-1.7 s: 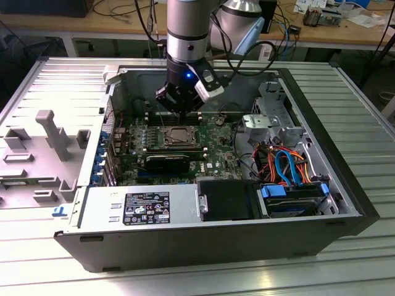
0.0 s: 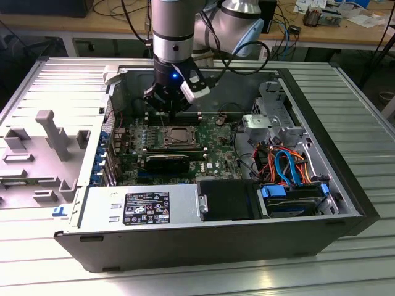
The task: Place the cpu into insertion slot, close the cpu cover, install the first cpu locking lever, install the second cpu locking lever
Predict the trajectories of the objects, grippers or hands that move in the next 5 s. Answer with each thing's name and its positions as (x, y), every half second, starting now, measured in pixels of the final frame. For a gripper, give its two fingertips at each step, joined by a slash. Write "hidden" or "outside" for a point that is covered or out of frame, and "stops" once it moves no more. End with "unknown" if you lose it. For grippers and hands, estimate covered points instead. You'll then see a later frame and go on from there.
metal cpu locking lever: (161, 117) (161, 117) (161, 117) (161, 117) (161, 117) (161, 117) (161, 117) (163, 117) (167, 117) (174, 120) (175, 120)
gripper: (171, 122)/(171, 122) (163, 122)/(163, 122) (158, 121)/(157, 121) (154, 119)/(154, 119) (154, 114)/(153, 114) (154, 111)/(153, 111) (154, 111)/(153, 111) (158, 111)/(158, 111) (162, 112)/(162, 112) (166, 112)/(165, 112) (166, 113)/(166, 113)

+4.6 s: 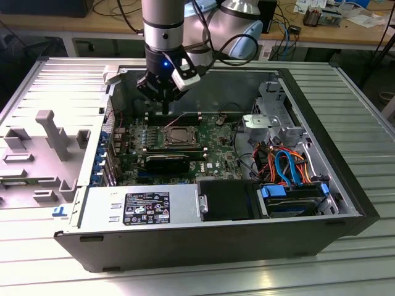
gripper: (166, 112)/(165, 112) (166, 114)/(166, 114) (167, 116)/(167, 116) (167, 119)/(167, 119) (167, 120)/(167, 120) (167, 122)/(167, 122) (169, 124)/(169, 124) (173, 124)/(173, 124) (177, 125)/(176, 125) (178, 126)/(178, 126) (180, 126)/(180, 126)

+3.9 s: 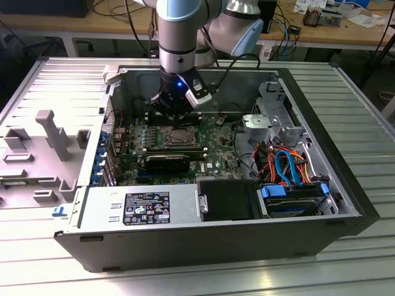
gripper: (176, 125)/(176, 125) (178, 125)/(178, 125) (180, 126)/(180, 126) (182, 127)/(182, 127) (186, 127)/(186, 127) (186, 127)/(186, 127) (186, 127)/(186, 127) (186, 126)/(186, 126) stops

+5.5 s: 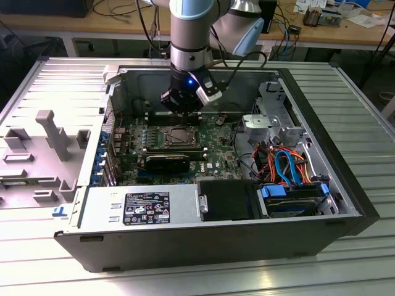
gripper: (184, 122)/(184, 122) (184, 121)/(184, 121) (184, 123)/(184, 123) (184, 124)/(184, 124) (184, 125)/(184, 125) (185, 125)/(184, 125) (186, 126)/(186, 126) (187, 123)/(187, 123) (187, 122)/(186, 122) (181, 121)/(181, 121) (173, 121)/(173, 121)

